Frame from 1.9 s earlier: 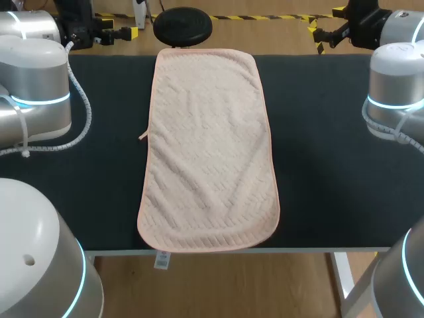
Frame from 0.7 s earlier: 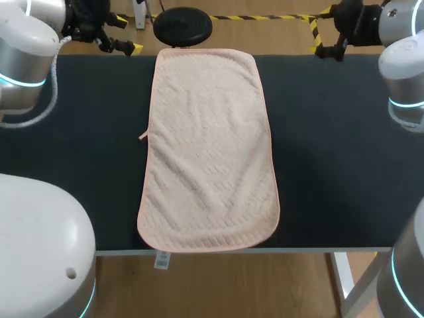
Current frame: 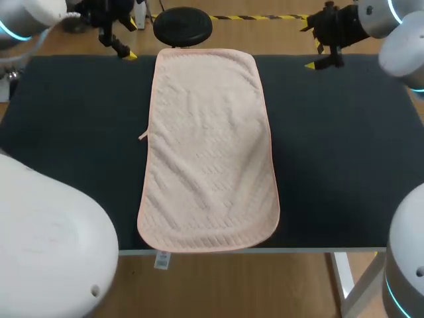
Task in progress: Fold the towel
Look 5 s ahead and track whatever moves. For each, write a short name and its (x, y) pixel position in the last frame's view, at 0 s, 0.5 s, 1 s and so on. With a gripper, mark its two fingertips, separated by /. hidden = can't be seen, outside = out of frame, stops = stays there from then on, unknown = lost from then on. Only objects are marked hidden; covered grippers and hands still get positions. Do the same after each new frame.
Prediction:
robot's left gripper: (136, 31)/(136, 57) (144, 36)/(139, 60) (152, 51)/(149, 73) (159, 72)/(157, 93) (159, 71)/(156, 91) (164, 82)/(161, 101) (166, 96)/(163, 114) (168, 101)/(166, 120) (168, 107)/(167, 126) (168, 112)/(168, 123) (169, 114)/(169, 114)
robot's right gripper: (305, 66)/(300, 35) (305, 67)/(298, 37) (279, 83)/(273, 54) (271, 104)/(266, 77) (268, 104)/(262, 78) (263, 114)/(259, 90) (255, 123)/(252, 101) (257, 126)/(255, 105) (256, 127)/(254, 106) (256, 124)/(255, 112) (256, 115)/(256, 115)

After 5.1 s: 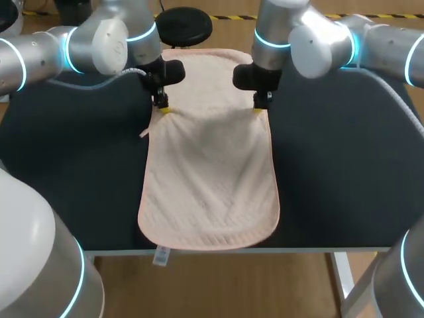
pink towel: (209, 148) (209, 125) (210, 99) (216, 65) (223, 30) (225, 55) (225, 86) (224, 100) stops
robot's left gripper: (169, 111)/(169, 112) (167, 82)/(167, 83) (162, 15)/(162, 16) outside outside (178, 6)/(178, 7) (178, 58)/(178, 59) (181, 79)/(181, 79) (185, 72)/(185, 72) (185, 68)/(185, 69) (180, 65)/(181, 72)
robot's right gripper: (256, 113)/(256, 113) (258, 90)/(258, 89) (266, 24)/(266, 23) outside outside (279, 15)/(278, 14) (279, 65)/(279, 65) (277, 86)/(277, 86) (275, 79)/(275, 79) (273, 75)/(273, 75) (271, 76)/(271, 67)

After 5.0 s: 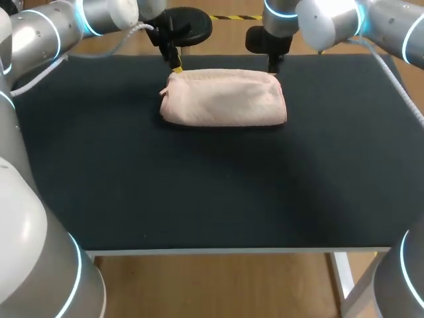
robot's left gripper: (180, 65)/(181, 72) (178, 50)/(174, 67) (163, 61)/(158, 80) (157, 63)/(152, 82) stops
robot's right gripper: (271, 76)/(271, 67) (277, 86)/(278, 62) (277, 89)/(279, 65) (284, 94)/(277, 69) (283, 92)/(278, 66) (267, 82)/(275, 57) (270, 89)/(287, 74) (272, 92)/(292, 90) (270, 93)/(289, 104) (267, 89)/(281, 109) (260, 90)/(275, 107)

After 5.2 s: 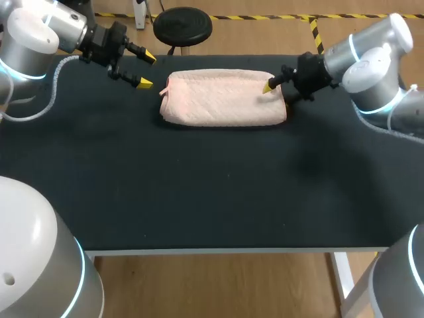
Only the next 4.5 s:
pink towel: (223, 98) (218, 97) (210, 96) (196, 96) stops
robot's right gripper: (262, 93)/(275, 105) (264, 93)/(265, 93) (229, 82)/(230, 82) (181, 80)/(182, 80) (160, 86)/(177, 82) (161, 90)/(181, 72) (180, 83)/(198, 63) (200, 84)/(209, 77) (206, 90)/(206, 90) (197, 75)/(197, 75)

